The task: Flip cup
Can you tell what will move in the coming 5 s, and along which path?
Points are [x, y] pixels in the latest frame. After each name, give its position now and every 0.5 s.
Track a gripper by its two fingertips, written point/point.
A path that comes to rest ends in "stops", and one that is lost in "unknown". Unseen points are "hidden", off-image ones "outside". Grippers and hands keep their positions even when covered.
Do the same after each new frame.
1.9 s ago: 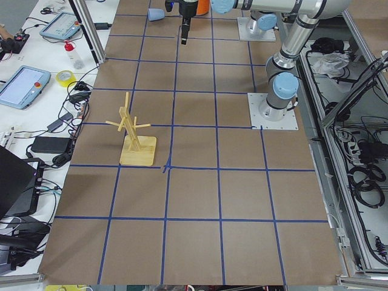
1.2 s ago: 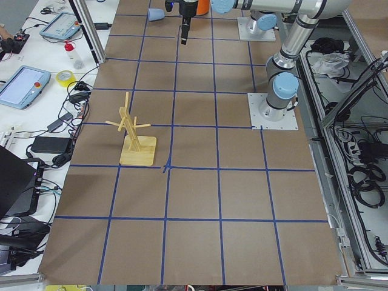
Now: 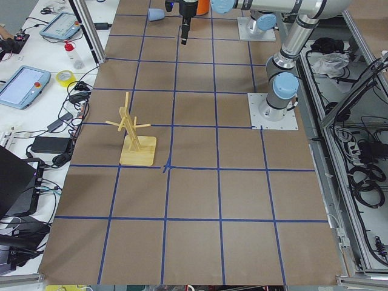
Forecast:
light blue cup: [156, 15] [156, 15] [156, 15] [156, 15] [156, 15] [156, 14] [155, 14] [152, 17] [147, 21] [151, 35] [157, 54]
robot's right gripper: outside [170, 1]/outside outside [158, 7]/outside [157, 15]/[152, 8] [159, 19]/[154, 12] [159, 22]/[155, 16] [157, 21]/[154, 15] [153, 26]/[147, 20] [156, 46]/[147, 40] [164, 66]/[152, 62]

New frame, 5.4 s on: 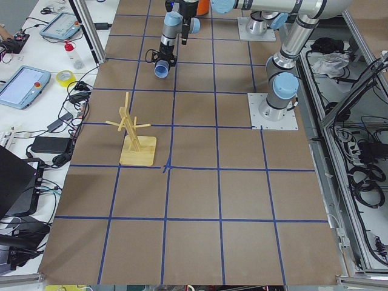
robot's left gripper: [184, 45]/[185, 34] [184, 45]/[185, 34] [184, 45]/[185, 34] [184, 45]/[185, 34] [184, 45]/[185, 34] [184, 45]/[185, 34] [183, 47]/[184, 35] [173, 58]/[174, 45] [161, 73]/[162, 59] [157, 78]/[156, 63] [161, 76]/[159, 61]
robot's right gripper: [169, 73]/[158, 70] [172, 76]/[160, 74] [172, 75]/[159, 72] [169, 58]/[155, 54] [160, 26]/[151, 19] [164, 8]/outside outside outside outside stops

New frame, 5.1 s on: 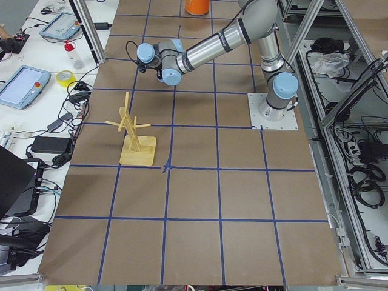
light blue cup: [164, 72] [163, 68] [161, 65] [155, 72] [145, 90] [142, 97] stops
robot's left gripper: [164, 75]/[161, 60] [166, 72]/[164, 59] [163, 58]/[162, 58] [152, 66]/[152, 65] [147, 87]/[147, 86] [147, 92]/[148, 91] [151, 92]/[151, 91] [148, 92]/[151, 85] [155, 74]/[161, 63] [170, 51]/[174, 39] [179, 46]/[179, 35]

